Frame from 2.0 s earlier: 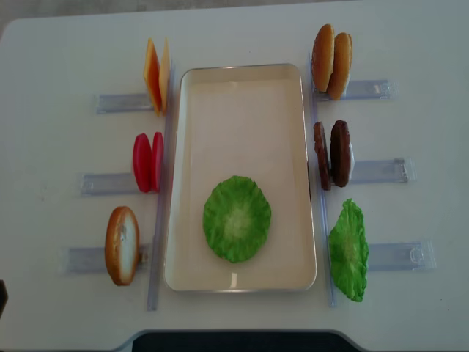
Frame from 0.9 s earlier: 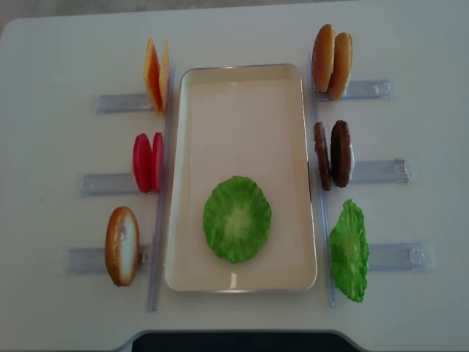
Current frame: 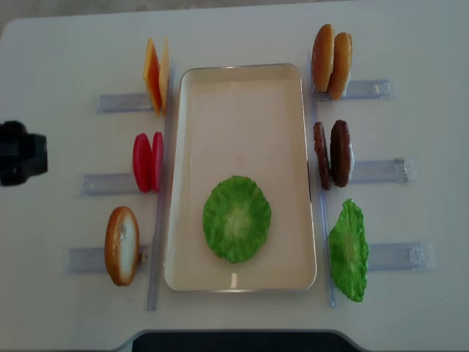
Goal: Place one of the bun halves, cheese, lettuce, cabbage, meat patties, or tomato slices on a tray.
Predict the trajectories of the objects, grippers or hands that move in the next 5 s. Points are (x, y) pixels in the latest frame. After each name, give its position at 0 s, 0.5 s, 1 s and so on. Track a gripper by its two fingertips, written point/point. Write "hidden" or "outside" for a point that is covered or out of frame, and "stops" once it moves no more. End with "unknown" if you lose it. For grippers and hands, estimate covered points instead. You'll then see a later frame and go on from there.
red tomato slice: (157, 162) (157, 162) (157, 162) (157, 162) (157, 162) (157, 162) (157, 162) (157, 162) (155, 162) (149, 151) (138, 151)
black robot gripper: (45, 171)/(20, 183) (76, 121)/(51, 125) (106, 108)/(81, 111) (144, 113)/(116, 114) (161, 128)/(133, 128) (168, 148)/(140, 146) (170, 163)/(144, 160) (165, 166)/(148, 163) (158, 167)/(153, 166) (150, 153)/(146, 152) (140, 152)/(135, 151)

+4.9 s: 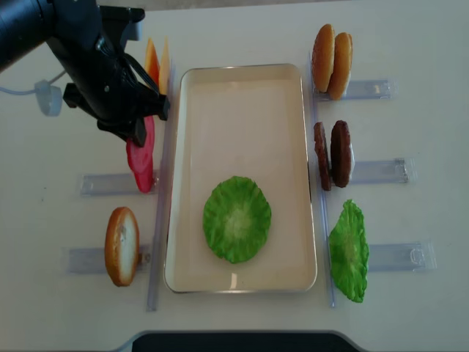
red tomato slice: (140, 144) (131, 171) (138, 178) (195, 175) (237, 186) (239, 194) (240, 200) (241, 206) (240, 211) (237, 215) (235, 218)
black robot gripper: (142, 146)/(138, 145) (132, 171)/(128, 170) (139, 179)/(135, 177) (195, 178)/(191, 177) (236, 187)/(232, 188) (238, 195)/(235, 196) (239, 201)/(236, 202) (241, 206)/(238, 208) (240, 213)/(236, 214) (238, 220)/(232, 221) (226, 214)/(219, 215)

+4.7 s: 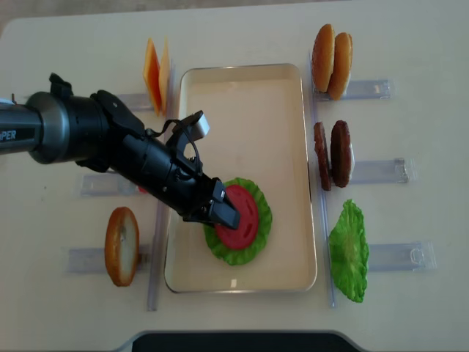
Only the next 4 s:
black robot gripper: (237, 222)/(231, 224) (220, 210)/(213, 209) (203, 197)/(194, 195) (154, 175)/(138, 174) (105, 169)/(81, 168) (56, 162)/(24, 162) (36, 223)/(11, 230) (26, 285)/(2, 300) outside

